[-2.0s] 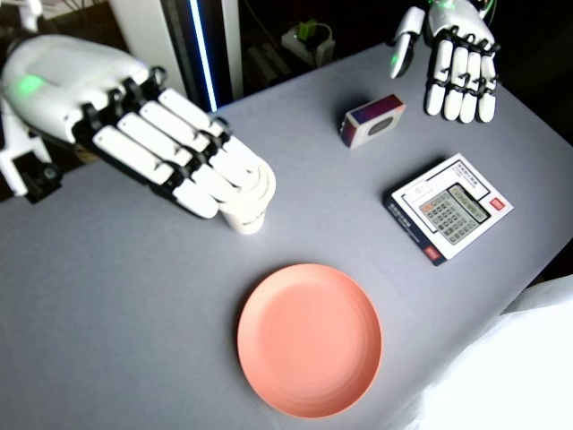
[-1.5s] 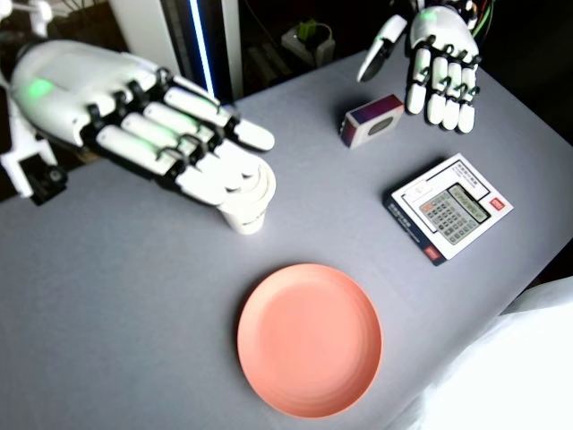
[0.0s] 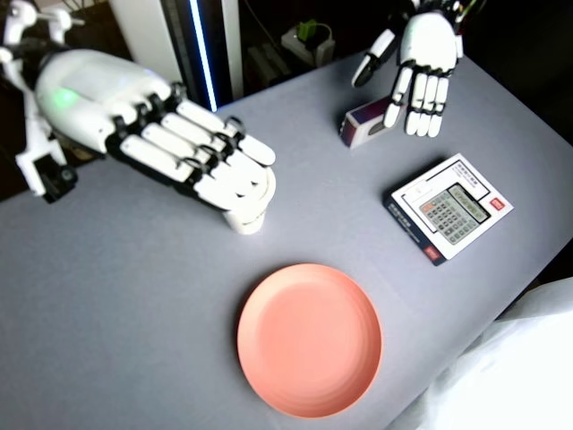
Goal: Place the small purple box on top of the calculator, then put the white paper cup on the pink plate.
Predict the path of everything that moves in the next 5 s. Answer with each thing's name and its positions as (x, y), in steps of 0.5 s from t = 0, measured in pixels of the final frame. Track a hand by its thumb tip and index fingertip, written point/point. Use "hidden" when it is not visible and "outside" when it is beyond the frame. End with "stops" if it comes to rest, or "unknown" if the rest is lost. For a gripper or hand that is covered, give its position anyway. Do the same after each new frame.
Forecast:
small purple box: (372, 121) (372, 121) (372, 121) (375, 114) (386, 114) (403, 135) (439, 162) (448, 178) stops
left robot hand: (193, 157)/(272, 160) (193, 161)/(272, 167) (193, 161)/(273, 167) (193, 162)/(273, 168) (193, 165)/(273, 173) (192, 169)/(271, 179) (194, 169)/(274, 179) (192, 172)/(271, 183) (192, 173)/(269, 185) (192, 174)/(269, 186) (195, 172)/(274, 184)
right robot hand: (355, 85)/(388, 125) (361, 99)/(387, 134) (365, 107)/(383, 145) (372, 103)/(383, 129) (384, 99)/(393, 128) (399, 116)/(416, 146) (424, 150)/(453, 168) (431, 168)/(463, 184) (432, 165)/(479, 184) (427, 148)/(498, 173) (420, 132)/(504, 156)

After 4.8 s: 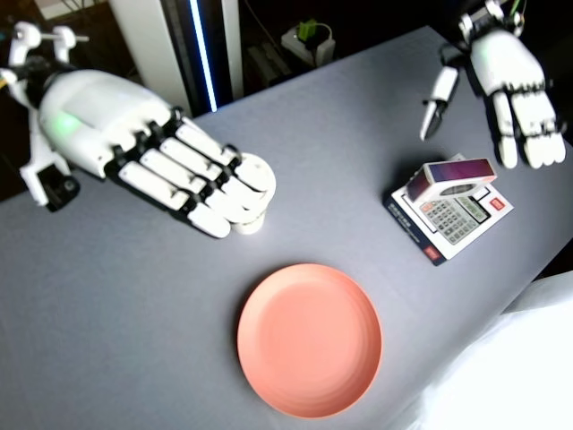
white paper cup: (244, 194) (244, 194) (244, 194) (244, 194) (244, 194) (243, 193) (260, 201) (274, 208) (322, 294) (316, 290) (315, 284)
left robot hand: (192, 174)/(269, 186) (201, 169)/(282, 180) (210, 163)/(295, 173) (215, 163)/(303, 176) (218, 168)/(303, 190) (219, 170)/(283, 197) (228, 170)/(299, 195) (244, 186)/(321, 209) (285, 250)/(359, 275) (290, 264)/(360, 302) (287, 257)/(379, 311)
right robot hand: (424, 138)/(509, 167) (413, 122)/(496, 140) (402, 106)/(482, 113) (398, 99)/(479, 102) (397, 99)/(479, 104) (403, 102)/(480, 104) (404, 103)/(480, 106) (406, 104)/(481, 109) (406, 106)/(482, 114) stops

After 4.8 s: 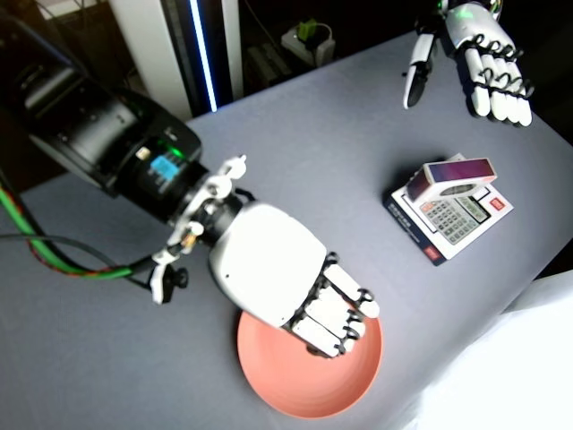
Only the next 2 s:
left robot hand: (286, 259)/(376, 314) (287, 254)/(384, 306) (281, 244)/(385, 294) (251, 197)/(357, 216) (230, 116)/(329, 75)
right robot hand: (406, 107)/(483, 116) (406, 107)/(482, 116) (406, 107)/(480, 116) (408, 101)/(481, 108) (412, 81)/(490, 81)

